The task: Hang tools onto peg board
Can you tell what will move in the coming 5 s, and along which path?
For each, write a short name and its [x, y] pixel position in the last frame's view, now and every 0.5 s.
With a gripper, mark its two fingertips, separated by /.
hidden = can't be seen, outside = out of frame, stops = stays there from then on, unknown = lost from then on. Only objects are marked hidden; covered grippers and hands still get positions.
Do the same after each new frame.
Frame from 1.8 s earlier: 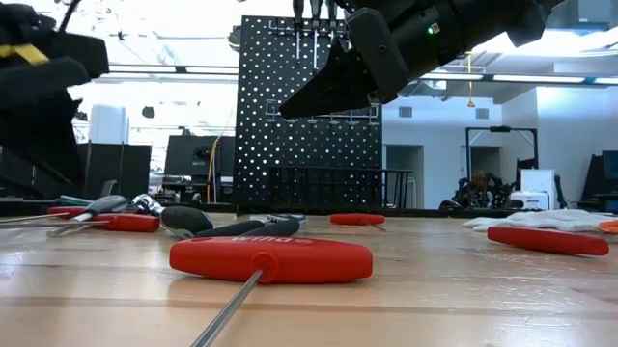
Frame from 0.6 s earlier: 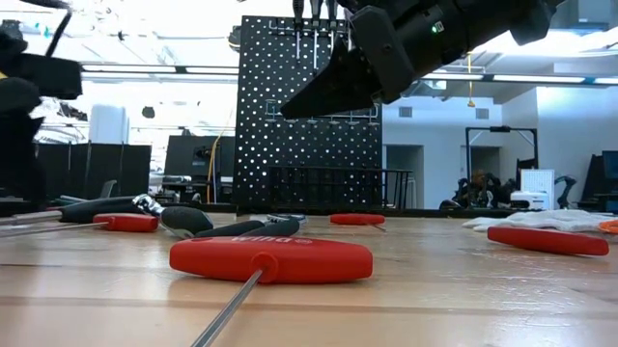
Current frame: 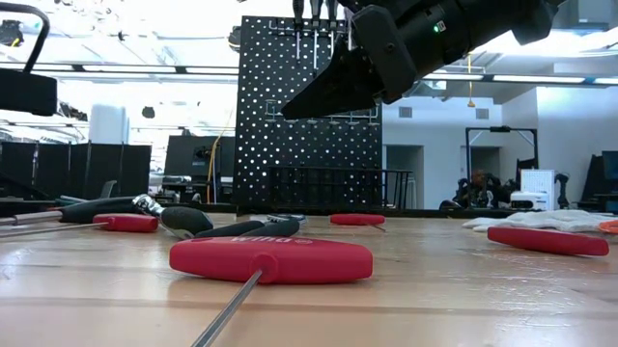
black-handled screwdriver: [61, 213] [72, 213] [143, 132] [178, 63] [198, 42] [231, 33] [261, 7] hidden hidden hidden hidden
left gripper: [0, 224]/[0, 212] [0, 222]/[2, 217] [73, 147]/[80, 144] [129, 96]/[134, 91] [159, 80]/[164, 74] [191, 67]/[196, 61] [248, 22]/[253, 19] [278, 2]/[283, 1] [289, 9]/[294, 6] [290, 17]/[295, 14] [288, 21]/[293, 18]

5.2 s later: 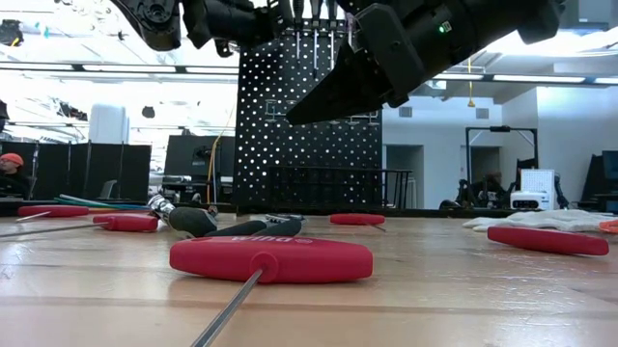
black-handled screwdriver: [284, 9] [282, 12] [280, 19] [280, 21] stops
left gripper: [283, 28]/[288, 25] [281, 37]/[286, 35] [277, 51]/[286, 49] [274, 60]/[287, 58] [261, 52]/[272, 48] [266, 48]/[274, 45] [281, 58]/[287, 55] [288, 60]/[294, 58] [269, 52]/[275, 49] [268, 42]/[275, 39] [276, 61]/[283, 57]

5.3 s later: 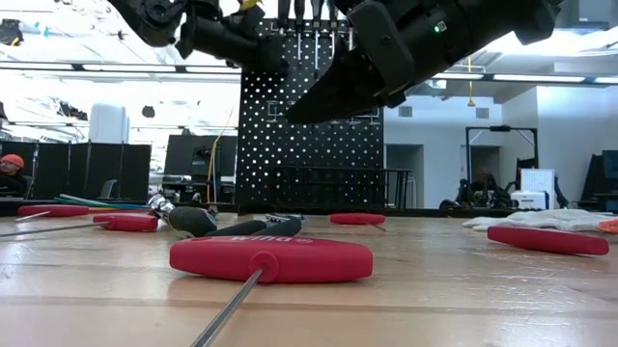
black-handled pliers: [256, 227] [256, 227] [256, 227] [259, 227] [265, 227] [272, 227] [288, 227] [312, 228] [320, 228] [327, 228] [348, 226]
ratchet wrench: [183, 216] [183, 216] [183, 216] [188, 216] [198, 218] [208, 219] stops
left gripper: [281, 73]/[288, 69] [272, 60]/[278, 56] [209, 93]/[215, 88] [168, 121]/[174, 116] [162, 142]/[168, 136] [155, 163]/[163, 156] [153, 172]/[160, 164] [153, 172]/[160, 164] [150, 176]/[158, 169] stops
right gripper: [285, 116]/[291, 123] [291, 120]/[296, 128] [359, 130]/[365, 149] [378, 148]/[385, 170] [323, 177]/[334, 189] [267, 206]/[283, 208] [247, 205]/[273, 206] [249, 184]/[289, 188] [271, 196]/[312, 196] [289, 228]/[319, 217] [328, 234]/[341, 224]

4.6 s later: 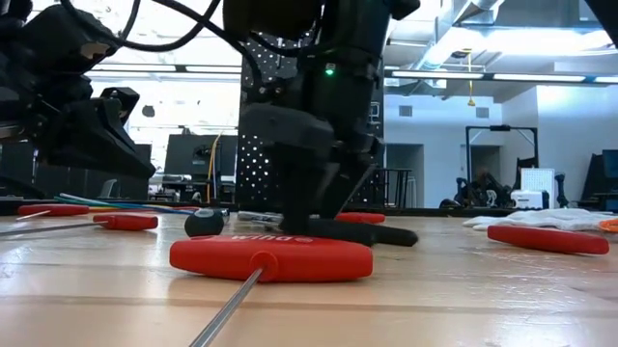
black-handled pliers: [328, 227] [352, 226] [338, 227] [334, 227] [331, 227] [330, 227] [330, 227] [330, 227] [324, 222] [318, 197] [322, 120]
right gripper: [293, 234]/[321, 222] [337, 234]/[346, 225] [337, 238]/[343, 227] [332, 238]/[340, 227] [309, 230]/[323, 218] [303, 231]/[318, 220] [309, 236]/[320, 225] [310, 236]/[319, 227] [305, 235]/[313, 226] [301, 211]/[309, 203] [308, 126]/[316, 122]

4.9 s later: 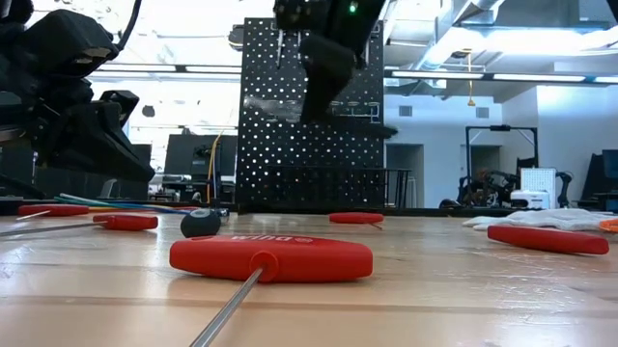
black-handled pliers: [321, 118] [326, 127] [327, 145] [328, 165] [328, 192] [330, 203] stops
ratchet wrench: [202, 223] [202, 223] [202, 223] [202, 223] [202, 223] [202, 223] [211, 223] [267, 222] [297, 221] [303, 213] [344, 187]
left gripper: [149, 181]/[155, 173] [149, 181]/[155, 173] [149, 181]/[155, 173] [149, 180]/[155, 173] [149, 181]/[155, 173] [136, 184]/[143, 176] [160, 200]/[169, 193] [266, 180]/[275, 174] [243, 154]/[251, 149] [159, 150]/[165, 143] [159, 147]/[166, 141]
right gripper: [306, 123]/[315, 120] [316, 135]/[323, 131] [318, 153]/[324, 148] [318, 167]/[325, 163] [312, 161]/[324, 157] [295, 130]/[310, 127] [286, 80]/[305, 84] [339, 116]/[354, 116] [342, 188]/[354, 181] [314, 224]/[324, 217] [329, 175]/[337, 169]

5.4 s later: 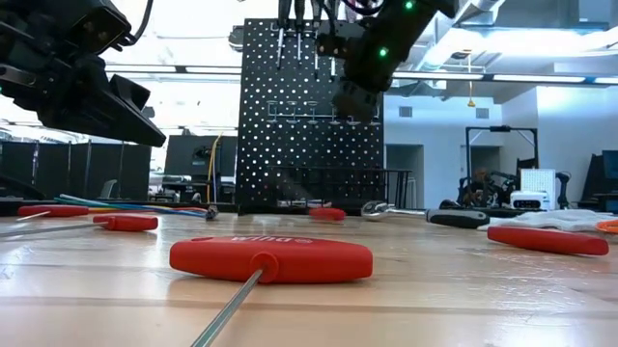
ratchet wrench: [427, 215] [427, 215] [427, 215] [417, 209] [394, 193] [351, 123] [333, 113] [339, 149] [332, 167] stops
red T-handle hex key: [327, 215] [304, 218] stops
right gripper: [334, 121]/[343, 119] [372, 142]/[381, 137] [425, 196]/[433, 189] [424, 220]/[428, 212] [404, 203]/[408, 195] [361, 134]/[365, 126] [341, 120]/[345, 112] [348, 154]/[351, 146] [341, 170]/[345, 162] [338, 172]/[344, 164] [336, 172]/[345, 164]

